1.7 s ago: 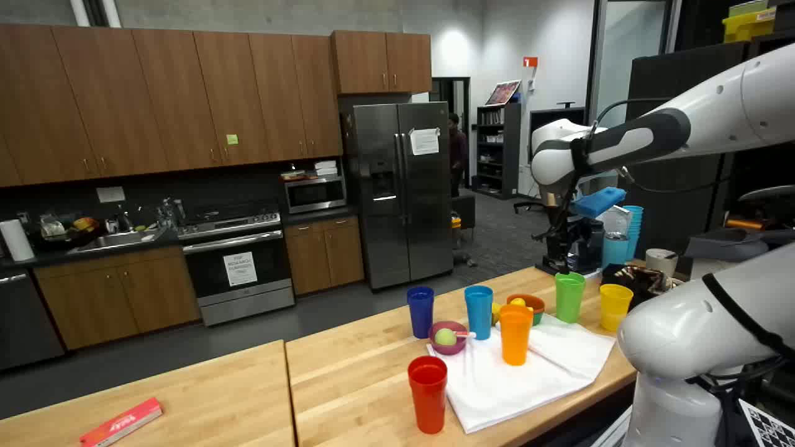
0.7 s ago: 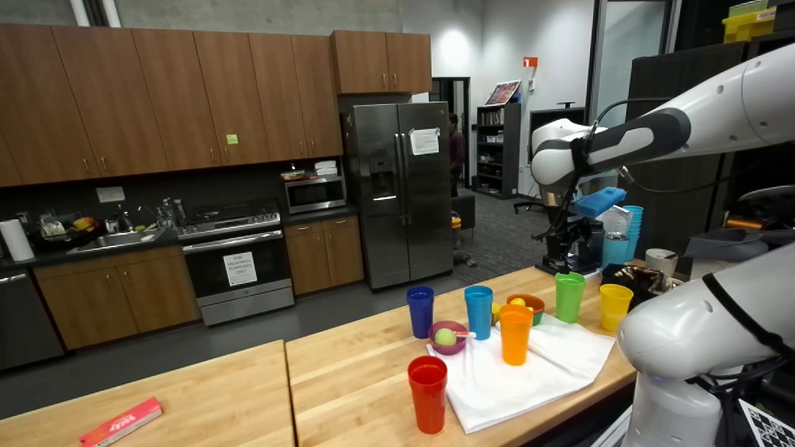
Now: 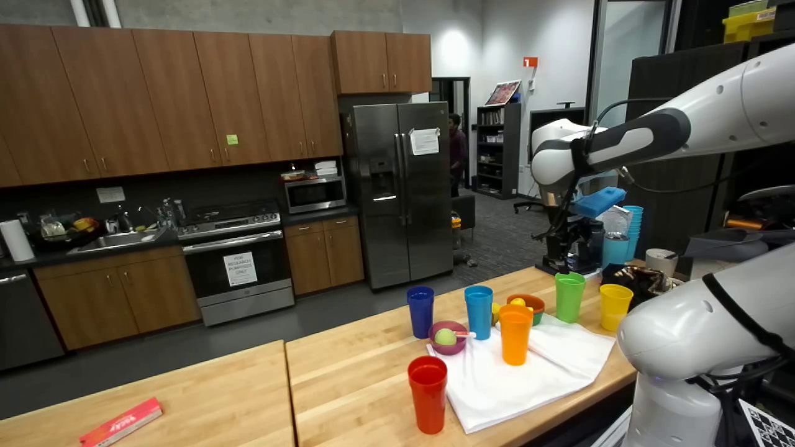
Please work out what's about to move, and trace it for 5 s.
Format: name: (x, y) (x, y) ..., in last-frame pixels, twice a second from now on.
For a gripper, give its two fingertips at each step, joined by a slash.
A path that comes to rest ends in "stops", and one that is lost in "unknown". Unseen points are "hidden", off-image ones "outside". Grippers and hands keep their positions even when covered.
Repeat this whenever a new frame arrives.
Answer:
gripper: (584, 260)/(566, 274) (584, 260)/(566, 274) (579, 258)/(564, 274) (526, 243)/(520, 261) (498, 237)/(494, 255) (497, 238)/(493, 255) (498, 234)/(496, 252) (521, 237)/(518, 254) (518, 255)/(518, 272) (518, 264)/(519, 281) (517, 268)/(518, 286)

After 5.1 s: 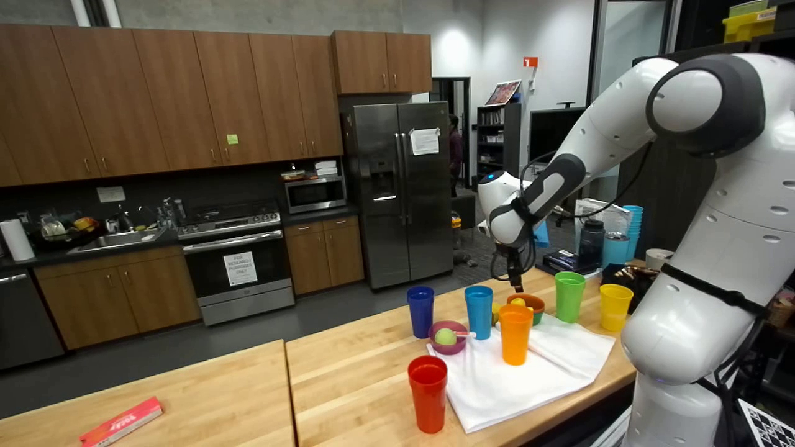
orange plastic cup: (515, 334) (515, 334) (515, 334) (515, 334) (515, 334) (515, 334) (515, 333) (528, 329) (543, 325) (539, 326) (513, 330)
gripper: (520, 272)/(520, 291) (540, 281)/(537, 300) (542, 290)/(532, 303) (541, 285)/(529, 294) (541, 297)/(530, 310) (530, 303)/(521, 319) (518, 311)/(514, 320) (527, 306)/(527, 307) (544, 303)/(544, 304) (538, 304)/(539, 305) (508, 308)/(509, 309)

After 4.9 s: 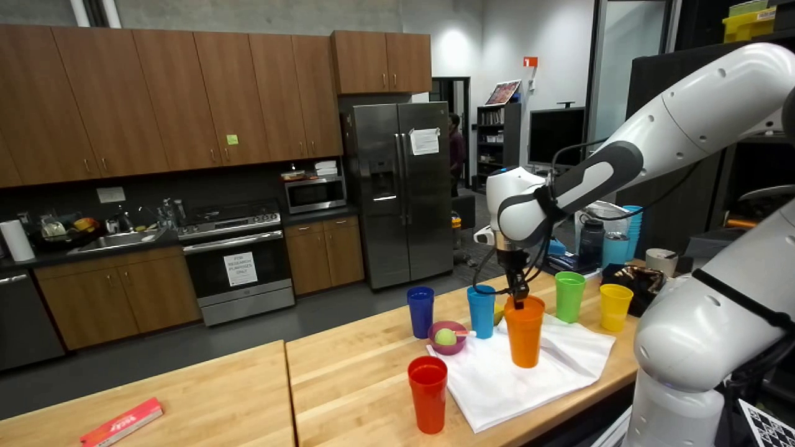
orange plastic cup: (524, 330) (483, 328) (446, 334) (436, 351) (434, 355) (437, 354) (439, 355) (434, 359) (419, 362) stops
gripper: (519, 308)/(519, 308) (485, 307)/(485, 308) (450, 308)/(450, 309) (439, 334)/(439, 335) (440, 334)/(440, 335) (446, 329)/(443, 338) (446, 328)/(441, 341) (436, 320)/(428, 345) (427, 322)/(420, 347) (415, 317)/(407, 342) (414, 317)/(407, 342)

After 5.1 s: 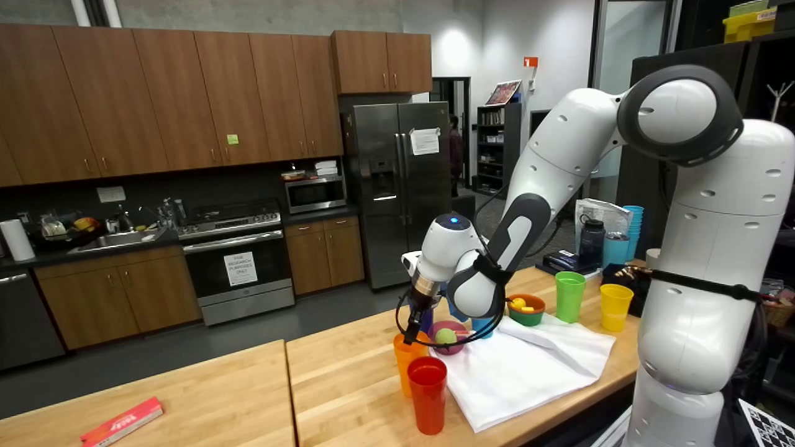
gripper: (414, 317)/(407, 342) (414, 317)/(407, 342) (414, 317)/(407, 342) (414, 317)/(407, 342) (414, 317)/(406, 342) (414, 317)/(406, 342) (424, 326)/(413, 349) (445, 304)/(431, 327) (453, 298)/(439, 322) (451, 308)/(433, 330) (453, 319)/(426, 334)

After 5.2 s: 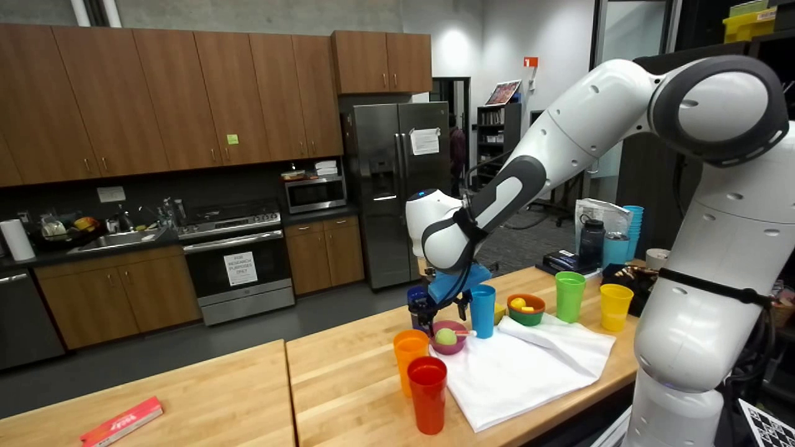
red plastic cup: (429, 394) (429, 394) (429, 394) (429, 394) (429, 394) (429, 394) (429, 394) (425, 394) (416, 395) (425, 389) (422, 373)
gripper: (461, 320)/(432, 334) (465, 319)/(434, 333) (465, 323)/(434, 338) (464, 328)/(431, 342) (461, 342)/(431, 356) (449, 344)/(419, 356) (449, 354)/(419, 367) (447, 354)/(419, 368) (448, 363)/(426, 378) (445, 375)/(438, 381) (445, 368)/(443, 370)

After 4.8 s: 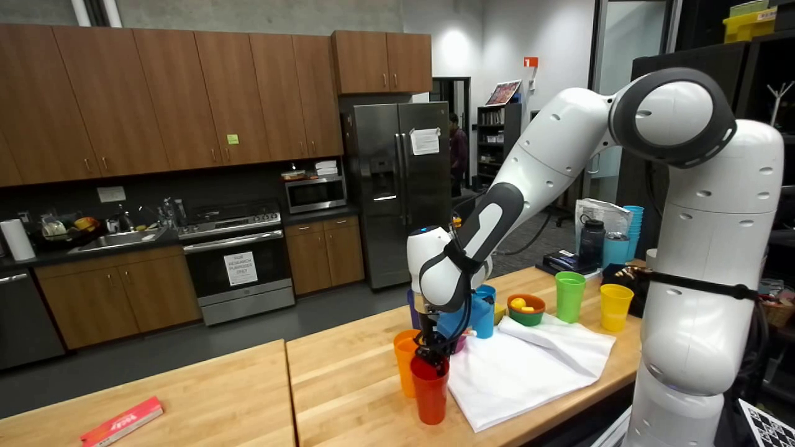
orange plastic cup: (412, 363) (412, 363) (412, 363) (412, 363) (412, 363) (412, 363) (412, 363) (412, 363) (412, 363) (416, 364) (434, 370)
red plastic cup: (430, 386) (411, 353) (392, 321) (379, 292) (393, 281) (404, 278) (403, 292) (394, 301) (389, 305) (394, 304) (414, 309)
gripper: (444, 374)/(441, 376) (437, 355)/(435, 356) (416, 325)/(414, 325) (393, 285)/(391, 285) (407, 271)/(404, 271) (423, 276)/(421, 276) (422, 287)/(419, 287) (409, 295)/(406, 295) (404, 296)/(401, 296) (408, 297)/(405, 297) (429, 302)/(427, 302)

